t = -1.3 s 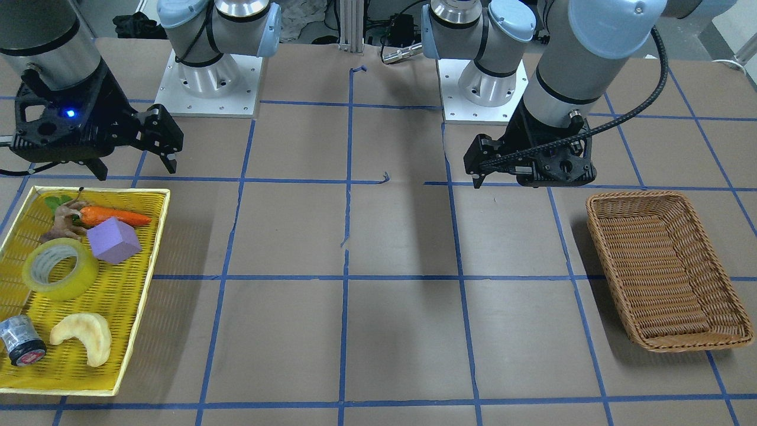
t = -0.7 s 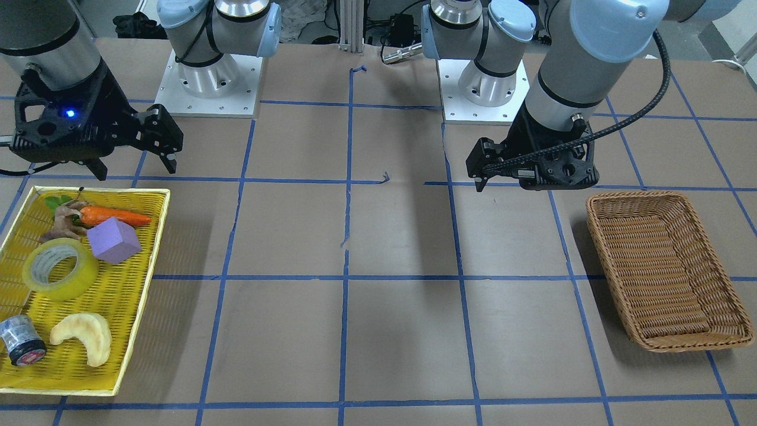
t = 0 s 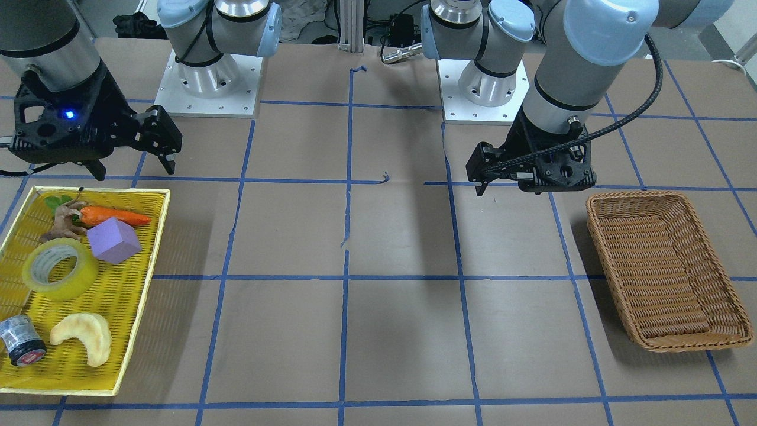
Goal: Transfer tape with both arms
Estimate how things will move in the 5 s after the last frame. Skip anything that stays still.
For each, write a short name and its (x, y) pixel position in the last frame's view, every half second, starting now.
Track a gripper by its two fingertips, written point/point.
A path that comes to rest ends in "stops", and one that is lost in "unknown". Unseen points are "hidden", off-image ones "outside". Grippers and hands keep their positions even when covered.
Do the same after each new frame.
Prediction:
robot's left gripper: (532, 194)/(479, 195) (533, 195)/(480, 196) (533, 195)/(481, 196) (534, 194)/(481, 195) (536, 191)/(483, 192) (543, 183)/(488, 184) stops

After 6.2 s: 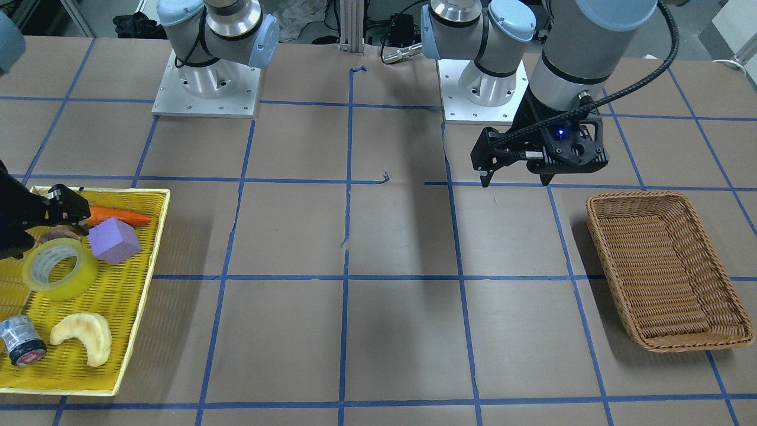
yellow tape roll: (60, 269) (60, 269) (60, 269) (56, 267) (48, 264) (52, 265) (69, 271) (85, 276) (213, 296) (310, 306) (339, 295)
robot's left gripper: (539, 184)/(485, 186) (538, 185)/(485, 186) (539, 185)/(485, 186) (539, 184)/(485, 186) (539, 185)/(485, 186) (539, 185)/(485, 186) (539, 185)/(485, 186) (538, 185)/(484, 186) (546, 185)/(492, 187) (567, 188)/(513, 189) (567, 189)/(513, 190)
robot's right gripper: (85, 232)/(25, 253) (48, 254)/outside (54, 258)/(7, 286) (54, 268)/(27, 284) (42, 273)/(31, 279) (14, 270)/(2, 276) (10, 270)/outside (65, 285)/(51, 291) (201, 300)/(188, 303) (302, 309)/(291, 312) (328, 296)/(318, 299)

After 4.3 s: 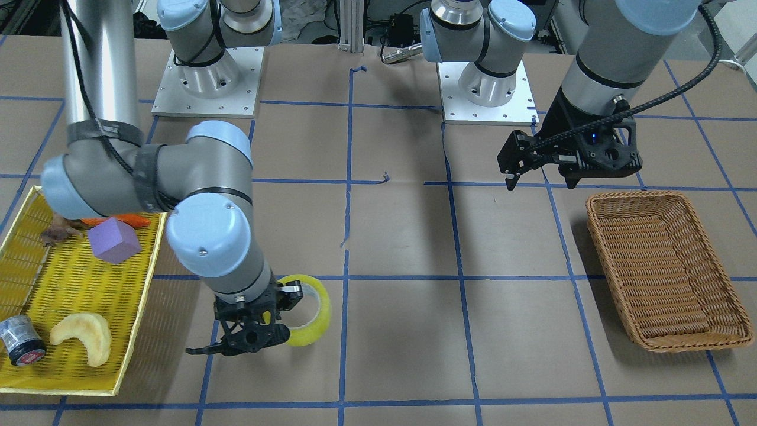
yellow tape roll: (300, 310) (330, 299) (350, 291) (349, 292) (348, 293) (348, 293) (348, 293) (348, 293) (348, 293) (350, 293) (412, 292)
robot's left gripper: (564, 187)/(510, 188) (567, 188)/(513, 189) (565, 190)/(512, 191) (564, 194)/(511, 194) (561, 225)/(507, 226) (484, 281)/(431, 280) (418, 309)/(369, 308) (396, 314)/(351, 315) (389, 309)/(345, 310) (378, 307)/(351, 308) (376, 302)/(365, 302)
robot's right gripper: (278, 310)/(267, 313) (325, 301)/(314, 304) (332, 292)/(321, 296) (340, 286)/(296, 300) (240, 249)/(180, 256) (189, 188)/(124, 193) (189, 178)/(124, 183) stops

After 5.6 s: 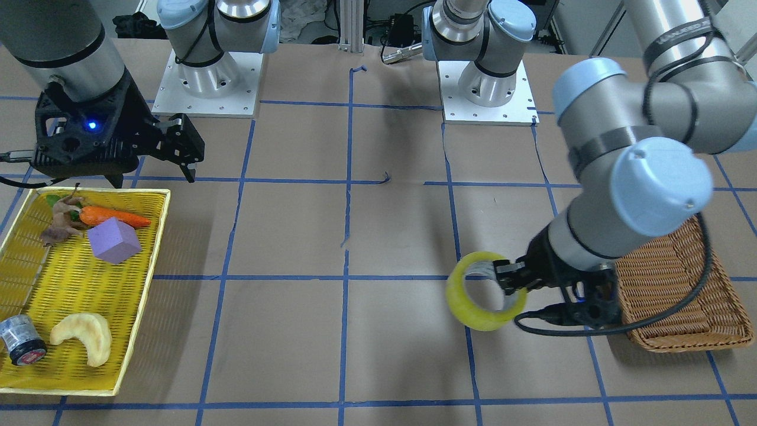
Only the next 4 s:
yellow tape roll: (486, 291) (543, 284) (601, 277) (658, 270) stops
robot's left gripper: (519, 293)/(507, 294) (662, 274)/(650, 273) (702, 270)/(692, 269) (692, 272)/(680, 270) (712, 250)/(668, 249) (684, 204)/(633, 211) (621, 201)/(564, 202) (597, 190)/(540, 192) (565, 179)/(506, 176)

